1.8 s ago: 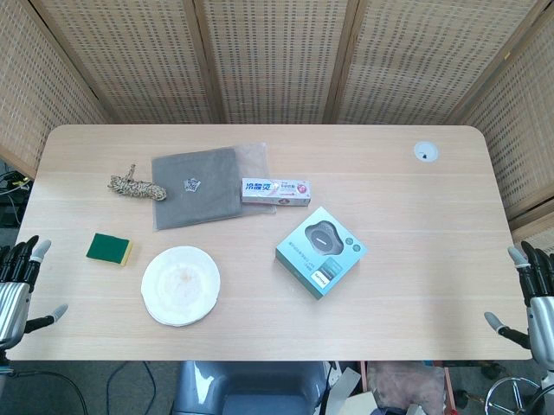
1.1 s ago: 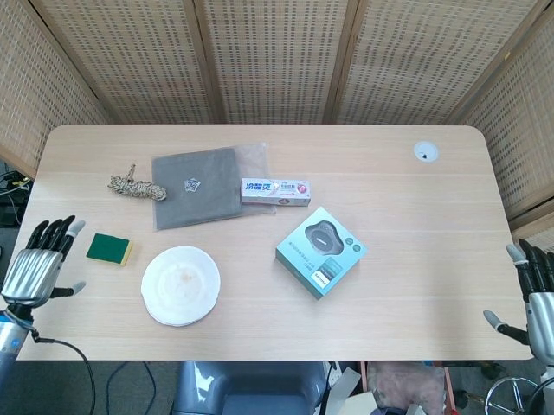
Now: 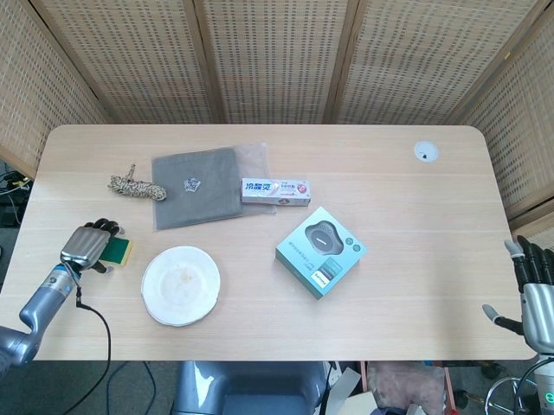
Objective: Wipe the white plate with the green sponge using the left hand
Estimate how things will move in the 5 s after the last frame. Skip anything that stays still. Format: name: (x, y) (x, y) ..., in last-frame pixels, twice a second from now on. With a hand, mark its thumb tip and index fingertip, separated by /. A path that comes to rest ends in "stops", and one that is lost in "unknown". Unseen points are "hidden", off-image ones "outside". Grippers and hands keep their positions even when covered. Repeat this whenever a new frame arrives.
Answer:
green and yellow sponge: (109, 249) (109, 250) (124, 246) (155, 262) (182, 278) (184, 278) (190, 271) (197, 276) (198, 279) (196, 269) (185, 262)
left robot hand: (112, 270)/(123, 231) (113, 266)/(120, 233) (125, 262)/(135, 229) (156, 277)/(165, 244) (183, 293)/(192, 260) (187, 292)/(193, 259) (191, 286)/(199, 255) (199, 291)/(206, 259) (200, 293)/(207, 261) (197, 284)/(206, 252) (185, 278)/(196, 247)
right robot hand: (484, 306)/(506, 241) (486, 304)/(510, 239) (487, 305)/(512, 240) (489, 306)/(516, 240) (491, 306)/(519, 240) (490, 305)/(519, 240) (492, 305)/(521, 240) stops

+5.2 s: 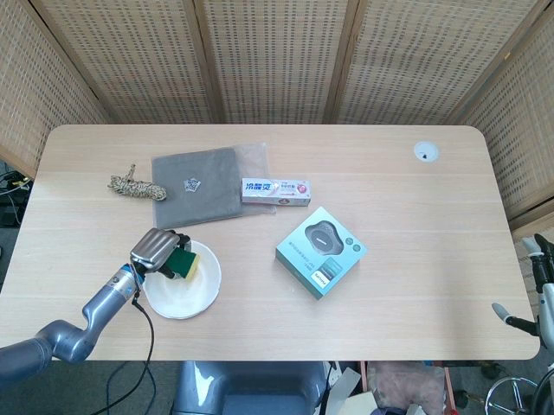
green and yellow sponge: (179, 262) (181, 269) (184, 269) (186, 262) (188, 268) (190, 265) (197, 267) (203, 272) (186, 248) (129, 237) (122, 240)
left robot hand: (178, 278)/(190, 247) (180, 283)/(192, 253) (182, 284)/(195, 254) (185, 276)/(199, 247) (186, 281)/(205, 252) (187, 279)/(206, 250) (196, 281)/(211, 251) (202, 286)/(214, 256) (186, 263)/(197, 232) (129, 251)/(142, 219) (123, 253)/(135, 204)

